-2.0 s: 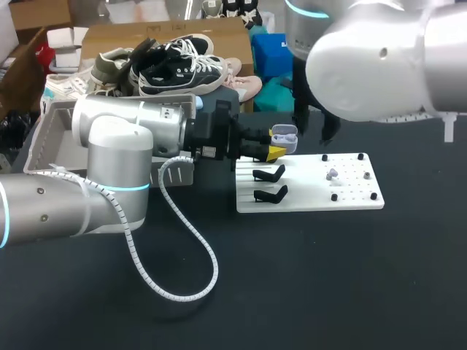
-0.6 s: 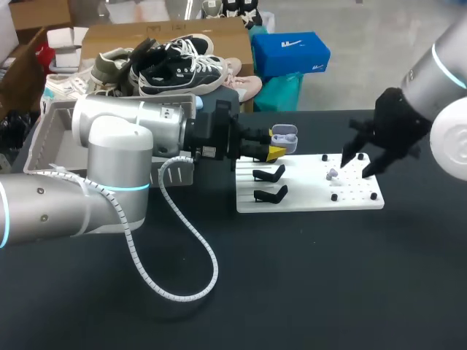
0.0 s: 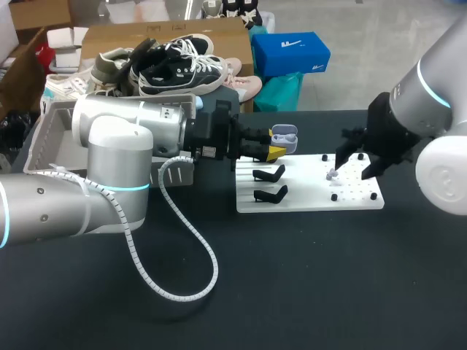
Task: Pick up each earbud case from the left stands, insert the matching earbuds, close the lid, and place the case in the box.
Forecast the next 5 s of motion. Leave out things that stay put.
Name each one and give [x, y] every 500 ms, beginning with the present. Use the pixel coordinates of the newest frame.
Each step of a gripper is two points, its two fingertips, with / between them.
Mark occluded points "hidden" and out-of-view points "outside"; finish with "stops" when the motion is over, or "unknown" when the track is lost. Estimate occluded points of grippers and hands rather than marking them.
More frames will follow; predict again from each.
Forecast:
robot's right gripper: [339, 168]/[362, 176] [337, 169]/[359, 177] [331, 171]/[353, 180] [329, 173]/[349, 182] [327, 174]/[344, 182] [326, 173]/[341, 180] [329, 175]/[338, 180] [330, 176]/[338, 180] [331, 176]/[337, 179] [337, 170]/[343, 173] [346, 179]/[353, 180]

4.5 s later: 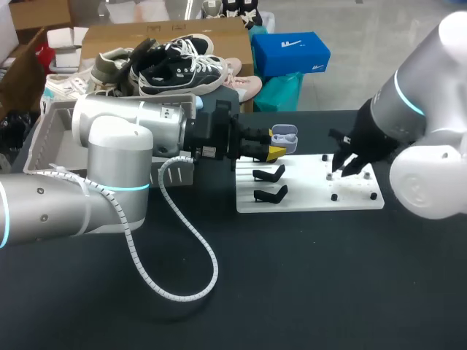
lavender earbud: [339, 169] [339, 168] [340, 167] [323, 158] [301, 146] [287, 139] [283, 137] stops
robot's right gripper: [337, 170]/[343, 173] [346, 179]/[353, 180] [341, 169]/[348, 168] [323, 152]/[330, 149] [298, 144]/[304, 140] [288, 135]/[294, 131] [282, 135]/[288, 132] [280, 135]/[286, 132] [280, 136]/[285, 133] stops

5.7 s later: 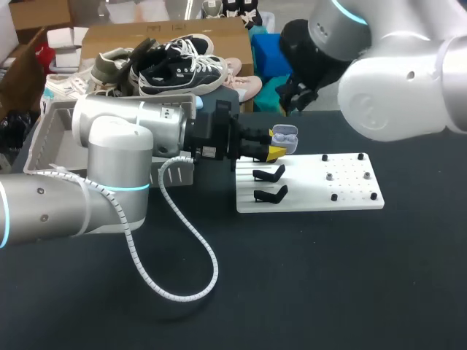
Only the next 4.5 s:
lavender earbud case: [285, 140] [285, 140] [285, 140] [285, 140] [275, 142] [227, 140] [179, 137] [140, 134] [137, 128] [152, 133]
robot's left gripper: [284, 141]/[284, 150] [284, 141]/[284, 150] [284, 141]/[284, 150] [284, 141]/[284, 150] [284, 141]/[284, 150] [245, 120]/[246, 129] [181, 127]/[184, 136] [136, 134]/[140, 142] [133, 130]/[138, 136] [149, 134]/[152, 139]
robot's right gripper: [286, 113]/[297, 108] [288, 108]/[299, 103] [289, 119]/[301, 115] [288, 125]/[299, 120] [289, 123]/[300, 119] [315, 105]/[329, 103] [322, 109]/[337, 106] [329, 113]/[343, 111] [333, 124]/[348, 123] [334, 124]/[348, 123]

